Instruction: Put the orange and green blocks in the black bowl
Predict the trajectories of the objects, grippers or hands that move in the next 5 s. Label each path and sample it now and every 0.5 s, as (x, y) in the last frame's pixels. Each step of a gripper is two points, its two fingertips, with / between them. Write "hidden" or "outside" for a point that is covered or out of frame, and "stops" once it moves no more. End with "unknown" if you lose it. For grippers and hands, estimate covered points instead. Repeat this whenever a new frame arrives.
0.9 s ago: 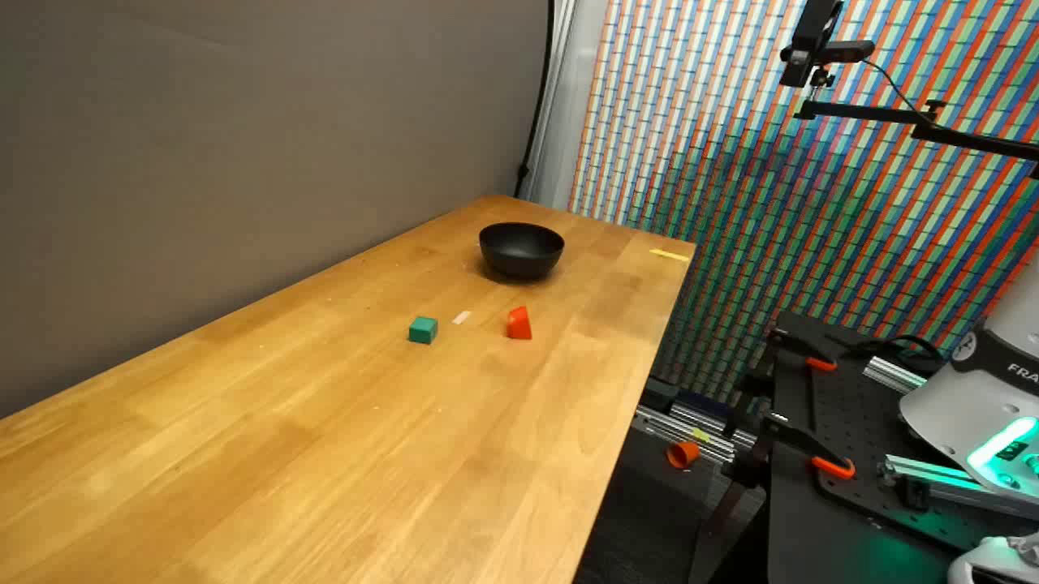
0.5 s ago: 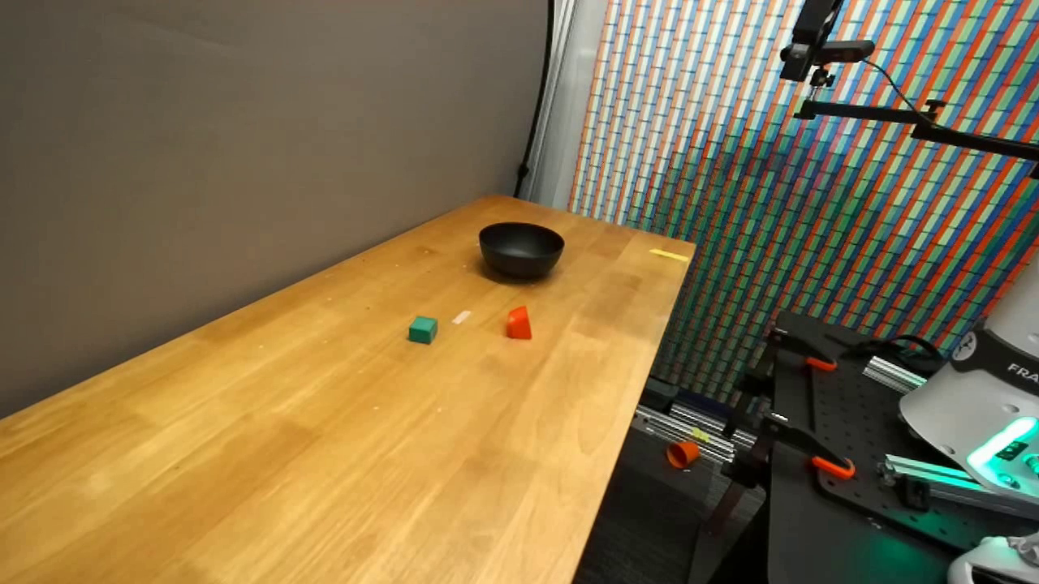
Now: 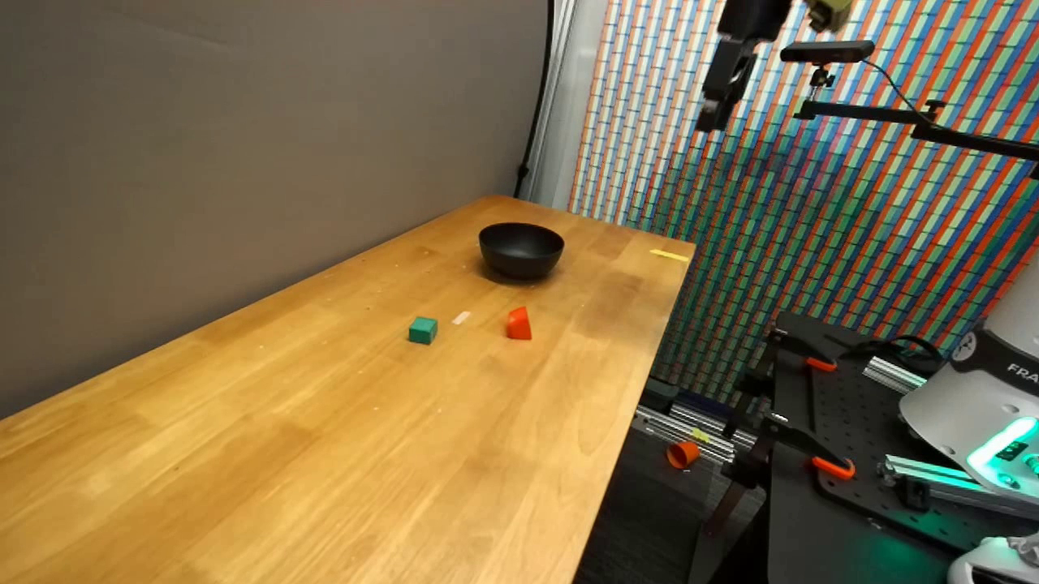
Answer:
orange block: (518, 323) (518, 323) (518, 323) (518, 323) (518, 323) (518, 323) (518, 323) (518, 323) (518, 321) (512, 278) (514, 220)
gripper: (714, 131)/(702, 134) (621, 204)/(612, 210) (542, 257)/(534, 268) (504, 291)/(496, 306) (510, 290)/(502, 305) (504, 266)/(495, 280) (525, 292)/(519, 306) (520, 305)/(514, 321) (526, 318)/(521, 333) (520, 280)/(516, 290) (514, 214)/(505, 222)

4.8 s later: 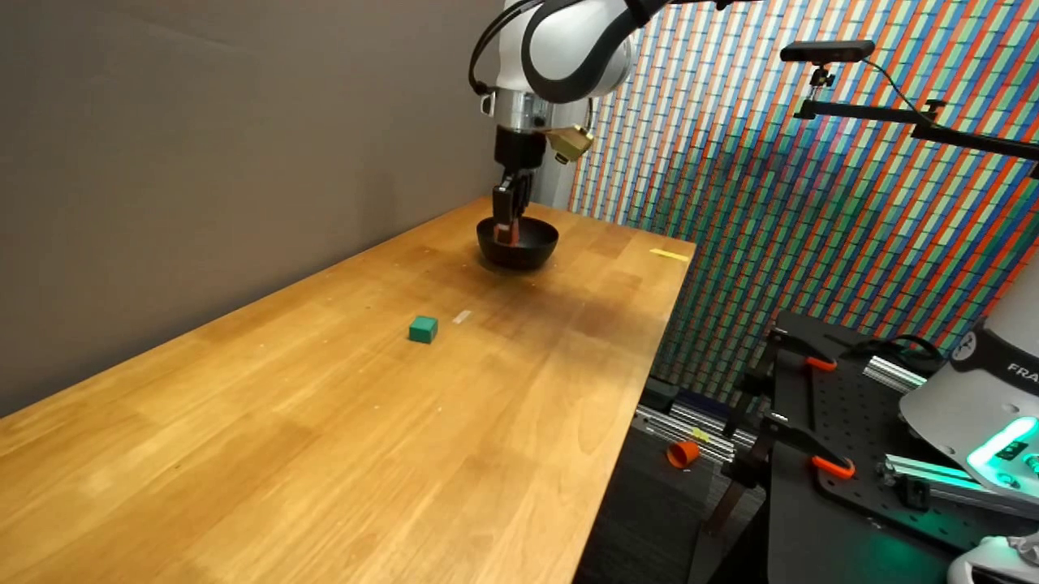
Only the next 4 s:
orange block: (507, 232) (525, 203) (521, 229) stops
green block: (422, 329) (422, 329) (422, 329) (422, 329) (422, 329) (422, 329) (424, 320) (426, 309) (452, 250)
gripper: (513, 236)/(505, 245) (529, 202)/(519, 211) (524, 231)/(501, 246) (481, 248)/(460, 259) (470, 298)/(457, 317) (447, 321)/(438, 346) (433, 324)/(426, 348) (427, 318)/(424, 330) (454, 243)/(447, 253)

